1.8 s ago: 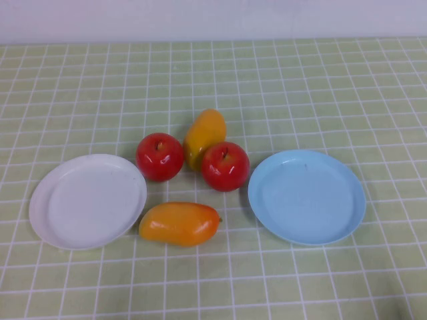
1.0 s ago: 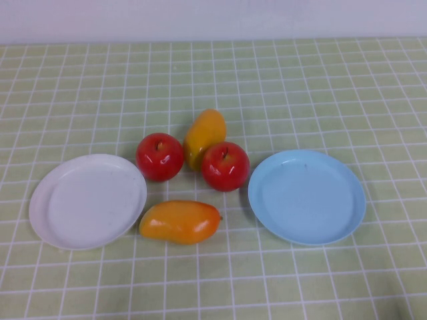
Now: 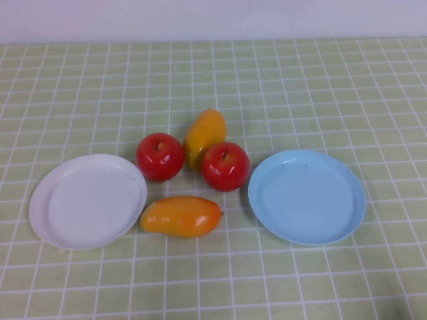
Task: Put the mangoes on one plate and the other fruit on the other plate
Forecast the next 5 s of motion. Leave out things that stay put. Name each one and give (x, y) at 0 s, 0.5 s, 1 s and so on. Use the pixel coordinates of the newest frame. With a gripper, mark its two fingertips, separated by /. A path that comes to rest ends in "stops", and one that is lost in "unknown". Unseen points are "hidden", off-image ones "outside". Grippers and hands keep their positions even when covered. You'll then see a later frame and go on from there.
robot's left gripper: outside outside (9, 259)/(9, 259) (5, 237)/(5, 237) (7, 241)/(7, 241) (40, 198)/(40, 198) (120, 142)/(120, 142) (135, 123)/(167, 135) (139, 136)/(170, 150) (136, 136)/(167, 152) (153, 127)/(183, 148)

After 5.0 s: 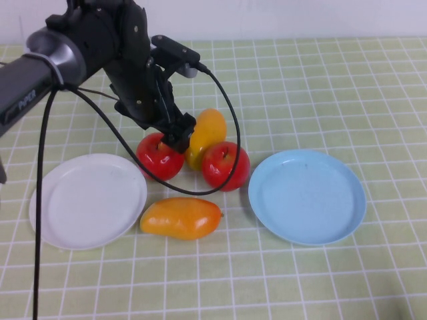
red apple: (159, 157) (159, 157) (160, 156) (160, 155) (109, 176) (71, 194) (84, 196) (106, 188) (115, 175) stops
robot's left gripper: (153, 127)/(183, 148) (149, 133)/(179, 154) (148, 136)/(177, 157) (150, 137)/(176, 155) (117, 107)/(148, 127) (48, 181)/(84, 196) (60, 179)/(101, 191) (50, 141)/(96, 150) (162, 142)/(200, 159) (212, 133)/(248, 150) (212, 148)/(244, 167)

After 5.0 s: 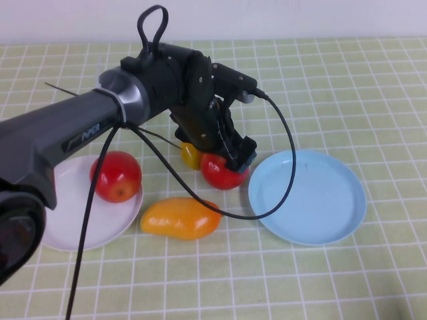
red apple: (224, 165) (220, 158) (190, 147) (77, 138) (55, 205) (65, 219) (55, 220) stops
robot's left gripper: (212, 148)/(244, 167) (214, 147)/(244, 165) (192, 113)/(221, 134) (45, 119)/(87, 130) (34, 187)/(78, 193) (20, 165)/(72, 171) outside outside outside outside outside

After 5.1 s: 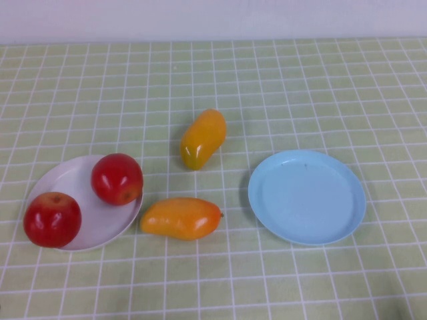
orange mango: (181, 218) (181, 218) (181, 218) (181, 218) (181, 218) (181, 218) (181, 218) (181, 215) (184, 192) (283, 174) (294, 203)
robot's right gripper: outside outside outside outside (408, 236)/(408, 236) (256, 200)/(264, 187) (179, 216)/(190, 175) (177, 235)/(184, 195) (178, 221)/(195, 190) (262, 190)/(298, 180) (267, 195)/(310, 186)

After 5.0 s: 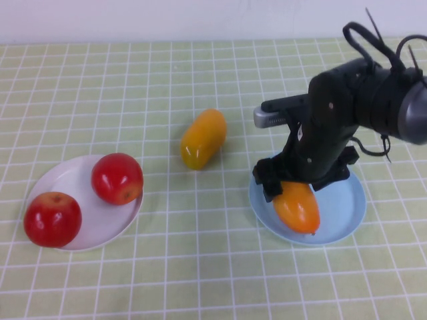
orange mango: (294, 203) (272, 193) (290, 193) (276, 196) (278, 195) (279, 196) (280, 196) (280, 196) (280, 196) (274, 195) (273, 196)
yellow-orange mango: (204, 139) (204, 139) (204, 139) (207, 129) (207, 129) (208, 129) (222, 112) (255, 80) (328, 148) (321, 192) (325, 194)
robot's right gripper: (267, 195)/(310, 186) (204, 127)/(245, 131) (189, 133)/(227, 134) (185, 139)/(221, 138) (185, 139)/(221, 138) (189, 140)/(219, 139) (200, 137)/(230, 132) (235, 98)/(271, 90) (302, 160)/(339, 162) (298, 191)/(340, 194) (335, 175)/(366, 174)

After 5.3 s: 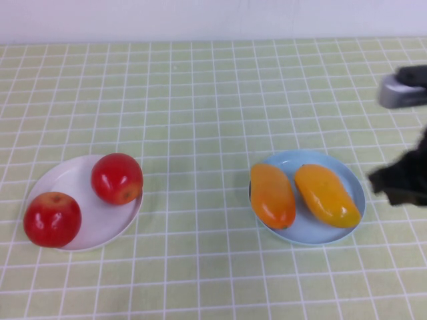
robot's right gripper: (394, 193)/(395, 193) outside outside outside outside outside stops

